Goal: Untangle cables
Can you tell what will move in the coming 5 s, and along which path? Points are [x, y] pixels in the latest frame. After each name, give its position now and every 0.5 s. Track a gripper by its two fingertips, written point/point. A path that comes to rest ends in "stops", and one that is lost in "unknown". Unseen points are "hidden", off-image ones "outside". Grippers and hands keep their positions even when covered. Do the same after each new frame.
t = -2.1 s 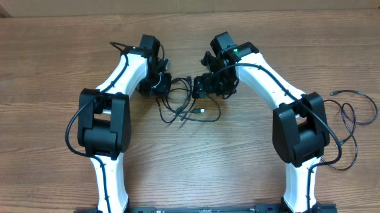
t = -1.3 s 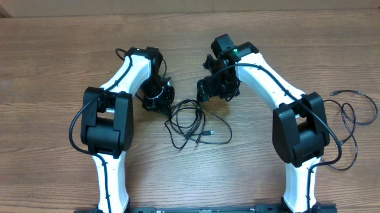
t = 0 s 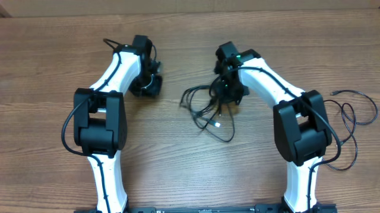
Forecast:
long black cable: [200, 105] [202, 99] [189, 104] [189, 104] [188, 104] [181, 102] [174, 100] [175, 96] [191, 93] [197, 89] [191, 89]
short black USB cable: [213, 114] [213, 109] [201, 111] [201, 111] [201, 111] [198, 109] [194, 107] [199, 101] [217, 94] [223, 89] [217, 87]
robot's left gripper: [153, 96]/[153, 96] [146, 93]/[154, 93] [167, 92]/[176, 91] [168, 97]/[176, 97] [166, 97]/[173, 97] [159, 96]/[160, 96] [144, 97]/[144, 97] [127, 99]/[128, 99] [126, 99]/[127, 99] [121, 100]/[122, 99] [101, 109]/[121, 99]
robot's right gripper: [226, 101]/[226, 101] [224, 97]/[224, 97] [210, 99]/[210, 99] [210, 99]/[210, 99] [210, 99]/[210, 99] [210, 99]/[210, 99] [221, 98]/[221, 98] [236, 93]/[236, 93] [276, 85]/[276, 85] [261, 84]/[261, 84] [253, 84]/[253, 84]

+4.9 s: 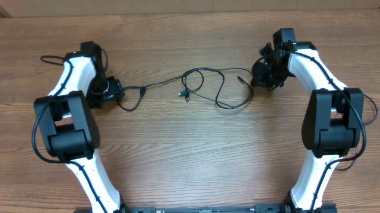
long black cable: [191, 89] [191, 89] [191, 89] [191, 89] [191, 89] [191, 89] [191, 89] [190, 90] [185, 91] [170, 89] [136, 76]
short black USB cable: [217, 87] [217, 87] [217, 87] [217, 87] [216, 87] [215, 87] [215, 87] [214, 87] [213, 90] [211, 91] [206, 82]
robot's left gripper: [103, 107]/[121, 99] [101, 101]/[121, 91] [130, 84]/[144, 75] [159, 89]/[169, 81] [163, 88]/[171, 80] [164, 87]/[169, 80] [162, 85]/[168, 76] [162, 87]/[164, 83] [161, 85]/[161, 85] [133, 82]/[133, 81] [77, 57]/[77, 57]

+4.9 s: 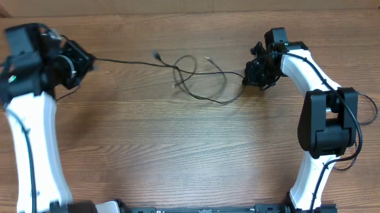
long black cable: [141, 75] [113, 82] [127, 89] [142, 96] [156, 104] [156, 104] [156, 104] [156, 104] [156, 106] [144, 107] [130, 104]
short black USB cable: [205, 80] [211, 88] [213, 89] [215, 90] [217, 91] [217, 91] [217, 91] [217, 91] [217, 91] [217, 93] [217, 94]
robot's left gripper: [89, 59]/[89, 59] [60, 63]/[60, 63] [104, 85]/[104, 85] [135, 96]/[136, 96] [108, 99]/[136, 87] [134, 93]/[149, 80] [170, 105]/[176, 97] [173, 110]/[177, 102] [175, 109]/[175, 109] [150, 117]/[150, 117] [84, 98]/[84, 98]
robot's right gripper: [245, 83]/[245, 83] [254, 85]/[254, 85] stops

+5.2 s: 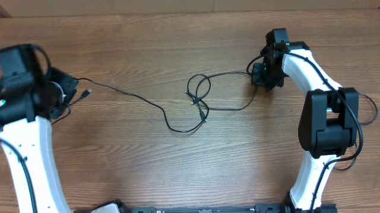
long black cable: [129, 103] [132, 104] [133, 103] [134, 102] [115, 97] [110, 107] [113, 118] [122, 133] [126, 134] stops
robot's left gripper: [71, 92]/[72, 90] [121, 107]/[135, 93] [164, 129]/[180, 119] [180, 128]/[180, 127] [141, 103]/[141, 103] [89, 98]/[89, 98] [126, 103]/[126, 103] [117, 115]/[128, 109] [108, 106]/[132, 92] [110, 109]/[133, 98] [110, 110]/[134, 98]
robot's right gripper: [257, 84]/[257, 84] [257, 85]/[257, 85] [257, 85]/[257, 85] [257, 85]/[257, 85] [257, 84]/[257, 84] [257, 84]/[257, 84] [257, 85]/[257, 85] [250, 83]/[258, 84] [227, 83]/[239, 85] [199, 90]/[215, 90] [188, 103]/[213, 101]

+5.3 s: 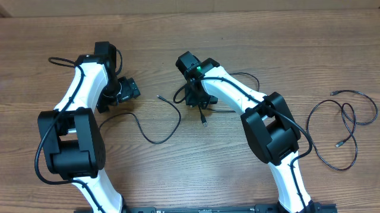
long black cable: [126, 134] [126, 134] [126, 134] [126, 134] [126, 134] [126, 134] [126, 134] [126, 134] [126, 134] [126, 134] [142, 121]
short black USB cable: [217, 96] [231, 95] [244, 94] [271, 79] [299, 80] [309, 98] [310, 102] stops
robot's left gripper: [110, 110]/[134, 98] [110, 110]/[134, 98] [110, 109]/[134, 97] [110, 109]/[134, 97] [110, 109]/[134, 97] [110, 109]/[134, 97] [102, 111]/[126, 97] [84, 123]/[103, 103] [75, 135]/[88, 111] stops
robot's right gripper: [194, 102]/[208, 101] [205, 103]/[205, 103] [228, 76]/[228, 76] [277, 61]/[277, 61] [323, 64]/[329, 67] [300, 64]/[320, 76] [231, 81]/[251, 86] [155, 104]/[173, 96] [126, 128]/[141, 110] [138, 131]/[145, 123] [171, 105]/[171, 105]

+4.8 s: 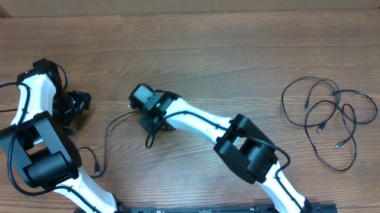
long black cable: [126, 134] [154, 112] [165, 104] stops
robot's left gripper: [76, 135]/[88, 111] [80, 130]/[95, 106] [113, 104]/[113, 103] [125, 110]/[125, 109] [137, 120]/[137, 120] [144, 114]/[144, 113] [154, 114]/[155, 114] [156, 115]/[157, 114] [158, 114]/[159, 114] [160, 114]/[161, 113] [163, 113]/[164, 112]
robot's right gripper: [154, 121]/[154, 121] [195, 91]/[195, 91] [188, 90]/[200, 91] [189, 96]/[206, 97] [185, 100]/[201, 102] [176, 110]/[189, 114] [156, 121]/[166, 123] [155, 119]/[164, 120] [156, 116]/[163, 117] stops

